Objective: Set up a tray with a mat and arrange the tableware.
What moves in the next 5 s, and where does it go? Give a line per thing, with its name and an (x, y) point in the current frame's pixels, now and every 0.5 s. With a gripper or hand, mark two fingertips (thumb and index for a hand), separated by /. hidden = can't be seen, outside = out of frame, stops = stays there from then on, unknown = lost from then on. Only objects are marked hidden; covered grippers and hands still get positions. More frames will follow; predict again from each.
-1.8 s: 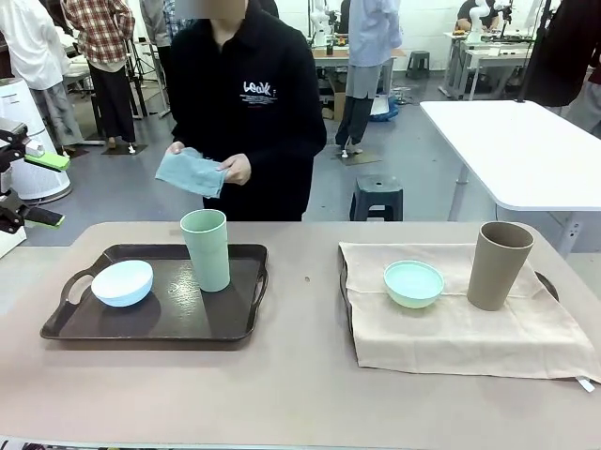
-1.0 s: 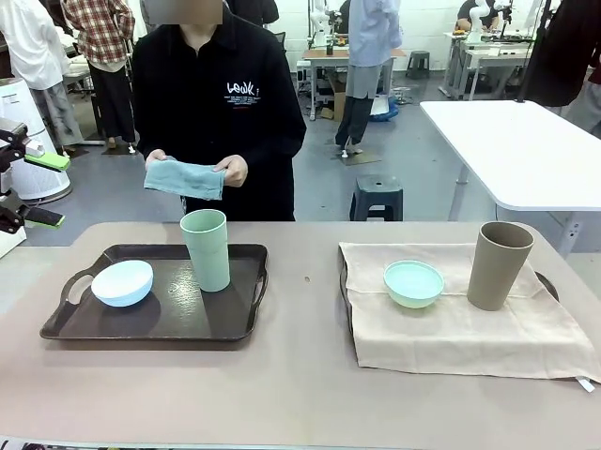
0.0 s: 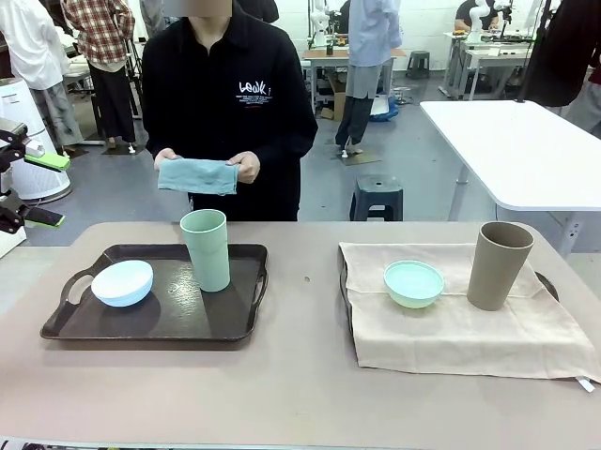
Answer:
blue cloth mat: (197, 176) (197, 168) (195, 169) (208, 174) (203, 169) (204, 166) (207, 164) (210, 162) (214, 162) (217, 160) (217, 157)
hand on the left: (175, 157)/(176, 164) (179, 142)/(177, 150) (187, 131)/(181, 137) (199, 130)/(201, 137) (195, 138)/(201, 134) (190, 127)/(187, 123) (195, 125)/(192, 127) (200, 123)/(196, 131) (201, 121)/(199, 130) (198, 119)/(204, 129) (190, 116)/(197, 127)
hand on the right: (227, 163)/(233, 172) (231, 167)/(236, 175) (214, 153)/(214, 153) (193, 124)/(185, 135) (205, 136)/(198, 143) (213, 130)/(210, 143) (211, 123)/(206, 133) (209, 117)/(203, 124) (209, 117)/(203, 126) (222, 118)/(217, 123) (246, 116)/(240, 122)
robot's left gripper: (66, 170)/(62, 221) (67, 170)/(62, 220) (68, 126)/(26, 139) (72, 130)/(23, 128) (103, 174)/(50, 172) (109, 186)/(60, 186) (100, 204)/(58, 203) (93, 221)/(57, 218) (101, 221)/(66, 216) (112, 237)/(77, 231) (114, 262)/(80, 256)
robot's right gripper: outside outside (484, 148)/(471, 136) (460, 152)/(444, 152) (351, 178)/(343, 194) (329, 184)/(325, 199) (267, 207)/(272, 227) (232, 215)/(240, 237) (232, 214)/(240, 235) (233, 232)/(239, 251) (224, 233)/(231, 252)

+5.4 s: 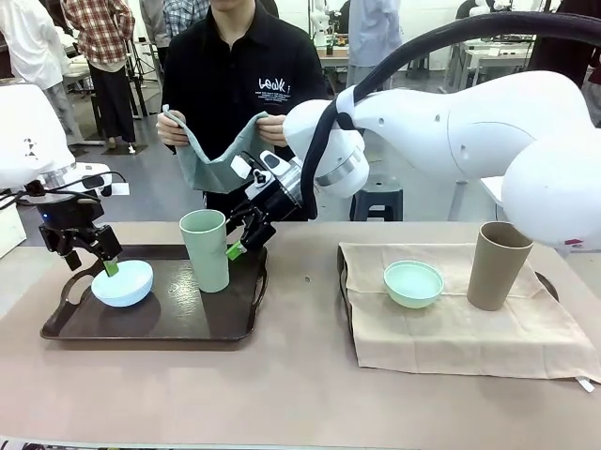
light blue bowl: (122, 283) (122, 283) (122, 283) (122, 283) (122, 283) (127, 285) (129, 282) (127, 274) (117, 238) (109, 217) (102, 196)
tall green cup: (207, 249) (205, 249) (203, 247) (200, 251) (199, 251) (200, 250) (200, 250) (201, 234) (202, 171) (205, 164) (208, 157)
blue cloth mat: (218, 159) (218, 152) (212, 154) (203, 155) (208, 155) (212, 155) (227, 149) (233, 152) (228, 169) (230, 172) (233, 176)
hand on the left: (180, 115)/(182, 127) (166, 112)/(165, 123) (152, 97)/(157, 109) (179, 84)/(183, 94) (201, 96)/(205, 104) (205, 104)/(210, 112) (210, 124)/(216, 130) (205, 121)/(210, 129) (200, 94)/(201, 100) outside outside
hand on the right: (264, 116)/(257, 121) (276, 119)/(278, 125) outside (265, 166)/(268, 172) (223, 123)/(221, 126) (219, 106)/(214, 109) (229, 94)/(224, 97) (241, 94)/(236, 98) outside outside outside
robot's left gripper: (113, 274)/(79, 268) (112, 281)/(78, 276) (120, 291)/(85, 287) (125, 290)/(90, 287) (114, 292)/(112, 292) (114, 292)/(113, 292) (114, 285)/(112, 285) (110, 286)/(108, 286) (91, 221)/(89, 221) (69, 173)/(67, 173) (75, 185)/(73, 185)
robot's right gripper: (221, 236)/(228, 255) (217, 241)/(222, 259) (212, 241)/(217, 259) (201, 247)/(211, 266) (195, 257)/(198, 261) (196, 252)/(202, 262) (196, 251)/(203, 263) (197, 239)/(207, 255) (202, 156)/(211, 176) (210, 154)/(220, 174) (208, 150)/(217, 170)

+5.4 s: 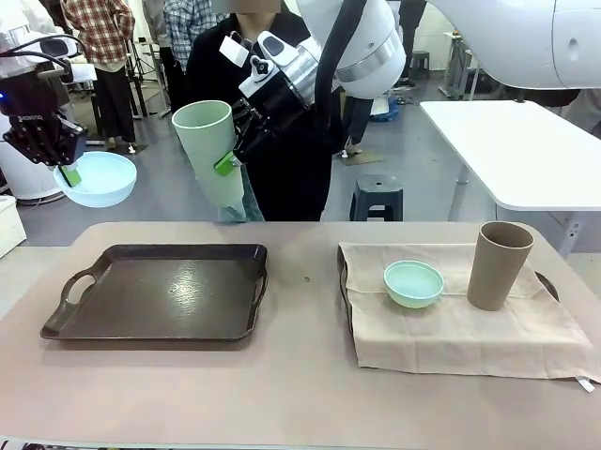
light blue bowl: (96, 179) (96, 179) (96, 179) (96, 179) (96, 179) (96, 179) (96, 179) (96, 179) (97, 192) (102, 221) (111, 242)
tall green cup: (210, 152) (210, 152) (210, 152) (210, 152) (210, 152) (210, 152) (210, 152) (210, 152) (211, 161) (210, 178) (208, 199)
blue cloth mat: (235, 178) (229, 174) (207, 210) (181, 256) (155, 302) (150, 311) stops
hand on the left: outside (134, 102)/(137, 112) (106, 154)/(102, 166) (71, 220)/(57, 235) (36, 285)/(13, 303) (84, 258)/(72, 269) (112, 240)/(102, 243) (163, 214)/(159, 219) (194, 197)/(196, 203) (193, 193)/(194, 199) (193, 187)/(193, 194)
hand on the right: outside (286, 118)/(282, 127) (270, 164)/(271, 179) (250, 221)/(259, 245) (229, 278)/(246, 311) (256, 254)/(266, 276) (267, 240)/(273, 250) (254, 212)/(255, 217) (241, 192)/(239, 200) (237, 193)/(234, 200) (235, 195)/(232, 202)
robot's left gripper: (75, 184)/(72, 184) (75, 184)/(72, 184) (75, 184)/(72, 184) (75, 184)/(72, 184) (75, 184)/(72, 184) (75, 184)/(72, 184) (75, 184)/(72, 184) (75, 184)/(72, 184) (76, 186)/(73, 186) (86, 247)/(84, 247) (89, 246)/(87, 246)
robot's right gripper: (208, 151)/(218, 171) (208, 151)/(218, 171) (208, 151)/(218, 171) (208, 151)/(218, 171) (208, 151)/(218, 171) (208, 151)/(218, 171) (208, 151)/(218, 171) (208, 151)/(218, 171) (208, 152)/(218, 172) (203, 196)/(219, 216) (202, 185)/(218, 205)

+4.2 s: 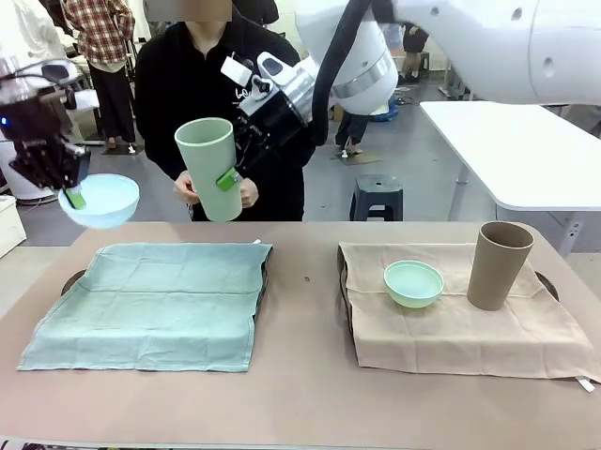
light blue bowl: (99, 201) (105, 234) (115, 244) (127, 261) (131, 273) (135, 277) stops
tall green cup: (211, 168) (210, 185) (207, 209) (205, 231) (214, 245) (217, 252) (222, 254) (224, 253) stops
hand on the left: (196, 194)/(198, 200) (190, 193)/(192, 199) (197, 181)/(196, 189) outside outside outside outside outside outside outside outside
hand on the right: (239, 190)/(237, 199) (235, 194)/(233, 201) outside (264, 215)/(265, 222) outside outside outside outside outside outside outside
robot's left gripper: (79, 209)/(77, 209) (88, 249)/(86, 249) (94, 244)/(92, 244) (110, 268)/(108, 268) (114, 278)/(112, 278) (119, 283)/(117, 283) (134, 283)/(108, 284) (136, 280)/(110, 282) (137, 267)/(112, 270) (99, 231)/(74, 231) (88, 186)/(65, 179)
robot's right gripper: (207, 168)/(219, 187) (203, 191)/(219, 211) (201, 201)/(217, 220) (197, 229)/(214, 248) (207, 245)/(225, 263) (209, 251)/(229, 268) (211, 247)/(232, 267) (219, 240)/(238, 259) (246, 225)/(260, 241) (269, 194)/(267, 207) (308, 203)/(275, 209)

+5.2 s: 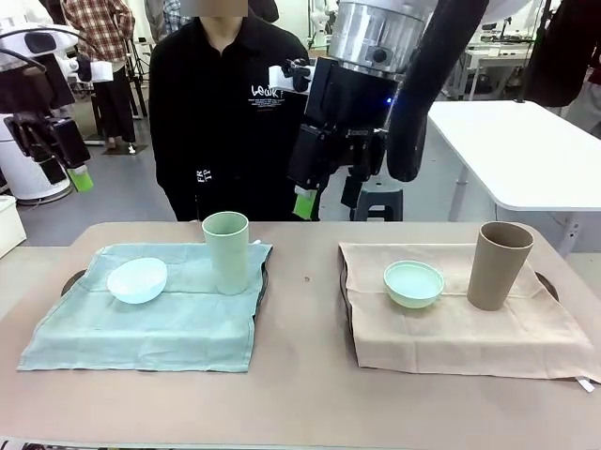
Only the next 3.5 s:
hand on the left: outside outside outside outside (230, 208)/(224, 215) (208, 206)/(201, 211) (174, 206)/(167, 213) (169, 239)/(155, 251)
hand on the right: outside outside outside outside (311, 212)/(319, 218) (289, 203)/(297, 209) (261, 200)/(269, 202) (275, 205)/(285, 203)
robot's left gripper: (85, 189)/(62, 182) (82, 193)/(58, 187) (83, 192)/(59, 186) (91, 189)/(66, 186) (55, 96)/(44, 122) (34, 74)/(37, 116) outside outside/(3, 183)
robot's right gripper: (347, 207)/(303, 216) (321, 202)/(283, 208) (330, 200)/(290, 207) (463, 182)/(412, 195) (503, 168)/(465, 152) (517, 176)/(504, 141) (560, 183)/outside (562, 198)/outside

